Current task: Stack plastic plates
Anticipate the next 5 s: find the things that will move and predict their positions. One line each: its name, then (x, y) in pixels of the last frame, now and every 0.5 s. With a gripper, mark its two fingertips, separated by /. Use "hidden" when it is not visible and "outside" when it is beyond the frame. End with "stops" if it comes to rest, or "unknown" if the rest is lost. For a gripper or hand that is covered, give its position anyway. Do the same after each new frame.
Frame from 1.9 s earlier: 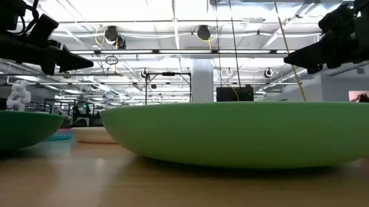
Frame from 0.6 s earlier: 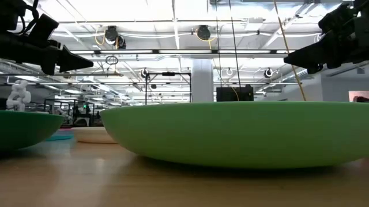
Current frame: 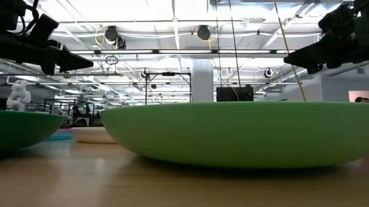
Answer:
robot's left gripper: (92, 64)/(93, 65) (92, 64)/(92, 65) (90, 8)/(88, 2) (129, 16)/(128, 9) (157, 46)/(157, 38) (168, 79)/(169, 74) (170, 82)/(171, 78) (164, 86)/(165, 83) (176, 97)/(178, 96) (185, 93)/(187, 91) (184, 95)/(184, 94)
robot's right gripper: (290, 66)/(286, 69) (300, 20)/(291, 30) outside/(277, 7) (271, 11)/(267, 19) (270, 9)/(266, 18) (269, 12)/(265, 19) (269, 12)/(265, 19) (269, 13)/(265, 20) (270, 16)/(265, 22) stops

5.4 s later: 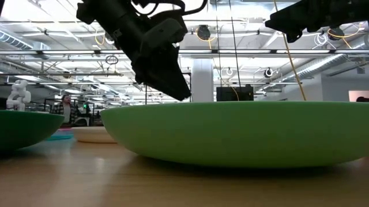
light green plate: (242, 134) (242, 133) (242, 133) (228, 109) (204, 70) (187, 84) (188, 101) (196, 118) (199, 125) stops
robot's left gripper: (183, 99)/(188, 96) (184, 124)/(190, 125) (184, 127)/(187, 128) (188, 103)/(189, 103) (173, 54)/(173, 53) (162, 74)/(163, 74) (166, 86)/(168, 85) (167, 90)/(169, 89) (137, 85)/(136, 84) (63, 86)/(59, 85) (58, 94)/(42, 94)
robot's right gripper: (270, 19)/(266, 25) (270, 20)/(266, 25) (270, 20)/(266, 25) (270, 20)/(266, 25) (270, 22)/(265, 28) (264, 36)/(261, 40) (263, 33)/(260, 37) (261, 28)/(258, 32) (258, 23)/(256, 27) stops

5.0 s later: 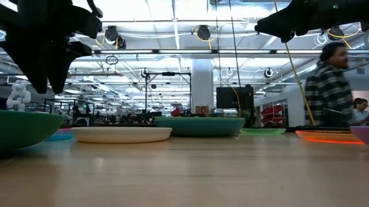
dark green plate: (24, 130) (24, 130) (24, 130) (24, 130) (24, 130) (24, 130) (23, 130) (25, 131) (38, 93) (142, 62) (197, 65)
robot's left gripper: (58, 94)/(42, 94) (56, 113)/(36, 115) (51, 129)/(29, 131) (48, 128)/(24, 131) (53, 127)/(29, 129) (53, 127)/(30, 129) (48, 128)/(24, 131) (32, 141)/(19, 144) (69, 83)/(68, 82) (147, 50)/(147, 50) (179, 51)/(179, 51)

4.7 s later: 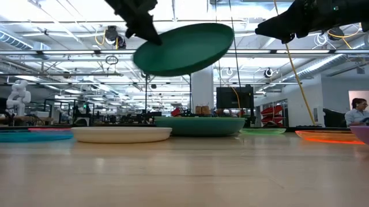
dark green plate: (183, 49) (206, 75) (204, 99) (201, 101) (198, 104) (199, 111) (200, 117) (201, 121) stops
robot's left gripper: (161, 43)/(162, 42) (183, 69)/(184, 69) (183, 87)/(183, 86) (179, 89)/(180, 89) (178, 90)/(178, 90) (176, 91)/(178, 90) (179, 65)/(180, 64) (178, 31)/(177, 28) (152, 36)/(151, 32) (133, 33)/(132, 31) (132, 35)/(131, 33)
robot's right gripper: (258, 27)/(256, 31) (258, 27)/(256, 31) (259, 28)/(256, 32) (258, 27)/(256, 31) (258, 27)/(256, 31) (258, 27)/(256, 31) (260, 34)/(258, 40) (261, 36)/(259, 43) (261, 36)/(259, 43) (243, 29)/(244, 37) (206, 37)/(209, 42)

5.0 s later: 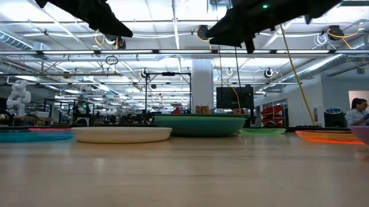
robot's left gripper: (132, 35)/(131, 33) (125, 46)/(123, 45) (122, 49)/(120, 49) (122, 51)/(120, 49) (131, 43)/(130, 39) (117, 59)/(115, 55) (121, 61)/(121, 59) (125, 83)/(125, 83) (126, 93)/(124, 98) (127, 113)/(125, 117) (127, 123)/(126, 126)
robot's right gripper: (206, 37)/(209, 42) (193, 55)/(198, 59) (182, 73)/(188, 76) (174, 82)/(180, 88) (190, 32)/(196, 46) (248, 65)/(253, 72) (220, 70)/(221, 69) (226, 72)/(224, 72) (221, 69)/(217, 69) (215, 50)/(213, 51) (216, 31)/(214, 34)

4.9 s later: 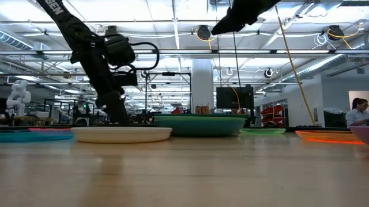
small black plate: (123, 128) (123, 128) (123, 127) (127, 118) (154, 85) (167, 85) (171, 99) (170, 112) (171, 114) (172, 116) (172, 117)
robot's left gripper: (128, 122)/(127, 126) (125, 124)/(124, 127) (122, 133)/(121, 136) (123, 121)/(123, 122) (153, 74)/(153, 74) (173, 76)/(173, 76) (174, 75)/(174, 75) (174, 75)/(174, 75) (171, 74)/(171, 74) (147, 55)/(147, 55) (134, 59)/(134, 60)
robot's right gripper: (215, 30)/(213, 33) (219, 34)/(217, 36) (220, 35)/(218, 38) (221, 36)/(219, 39) (220, 35)/(218, 38) (220, 35)/(218, 37) (219, 34)/(217, 36) (219, 34)/(218, 37) (224, 40)/(223, 44) (275, 83)/(272, 88) (356, 109)/(340, 114)

